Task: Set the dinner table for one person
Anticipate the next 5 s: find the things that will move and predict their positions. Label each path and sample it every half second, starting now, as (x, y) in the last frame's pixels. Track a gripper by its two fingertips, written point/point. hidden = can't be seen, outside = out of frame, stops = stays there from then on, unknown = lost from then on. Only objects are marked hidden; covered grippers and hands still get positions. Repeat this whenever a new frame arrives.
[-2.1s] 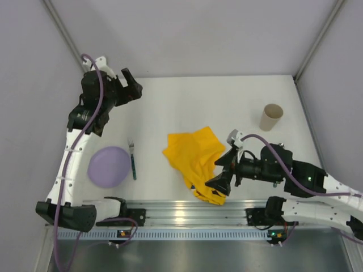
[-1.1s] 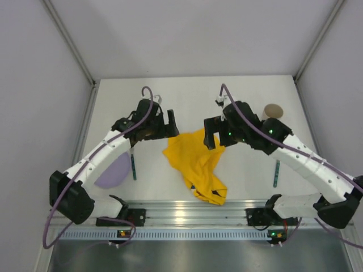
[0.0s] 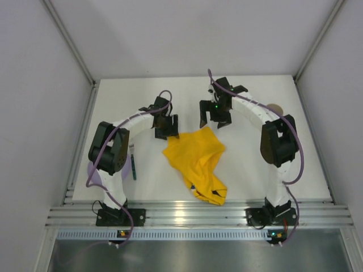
yellow cloth placemat: (195, 162) (196, 162) (195, 162) (194, 164) (202, 126) (209, 133) (203, 154) (196, 148) (196, 135) stops
robot's left gripper: (168, 139)/(179, 138) (177, 137)/(177, 137) (176, 138)/(176, 138) (171, 138)/(171, 138) (154, 106)/(154, 106) (124, 105)/(124, 105) (143, 109)/(143, 109) (146, 113)/(146, 113) (142, 103)/(151, 101) (130, 105)/(147, 100) (121, 149)/(138, 143)
robot's right gripper: (201, 127)/(217, 127) (200, 131)/(214, 131) (207, 132)/(209, 132) (210, 134)/(210, 134) (241, 95)/(241, 95) (313, 104)/(313, 104) (268, 101)/(268, 101) (241, 106)/(241, 106) (238, 98)/(245, 98) (229, 91)/(249, 93) (223, 144)/(243, 142)

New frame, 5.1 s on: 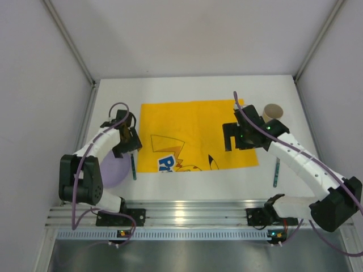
purple plate: (109, 167) (110, 169) (122, 154) (171, 128) (198, 132) (193, 134) stops
beige cup: (271, 117) (271, 117) (271, 117) (271, 117) (271, 117) (271, 117) (271, 117) (267, 112) (239, 96) (226, 101) (228, 105)
robot's left gripper: (123, 157)/(138, 151) (129, 164)/(131, 163) (127, 148)/(127, 148) (195, 119)/(195, 119) (213, 138)/(213, 138) (203, 137)/(221, 143) (184, 124)/(205, 127) (162, 136)/(182, 137) (149, 137)/(170, 136) (128, 148)/(149, 143) (115, 166)/(133, 157)
robot's right gripper: (226, 147)/(247, 145) (231, 157)/(251, 153) (232, 157)/(252, 154) (240, 156)/(261, 154) (252, 143)/(275, 146) (270, 115)/(292, 124) (276, 112)/(292, 123) (278, 118)/(278, 118) (236, 93)/(237, 93) (232, 105)/(235, 106) (229, 97)/(248, 101)

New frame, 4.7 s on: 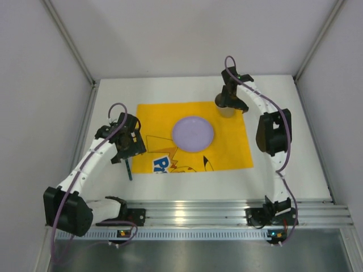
green-handled fork: (126, 159) (126, 159) (124, 159) (138, 133) (152, 136) (154, 138) stops
green-handled spoon: hidden (278, 164) (278, 164) (278, 164) (278, 164) (278, 164) (275, 165) (262, 132) (233, 137) (222, 136) (222, 135)
robot's left gripper: (121, 161)/(141, 154) (117, 163)/(131, 157) (123, 161)/(123, 161) (130, 124)/(131, 124) (147, 137)/(158, 136) (148, 135)/(162, 134) (145, 130)/(159, 128) (144, 126)/(158, 124) (137, 125)/(153, 122) (128, 136)/(144, 131) (125, 139)/(142, 134)
robot's right gripper: (226, 109)/(242, 112) (241, 88)/(262, 94) (255, 118)/(277, 124) (262, 131)/(285, 138) (269, 136)/(290, 145) (271, 157)/(289, 169) (271, 169)/(273, 170) (262, 135)/(262, 135) (227, 138)/(227, 138) (222, 139)/(223, 139) (213, 131)/(228, 129)

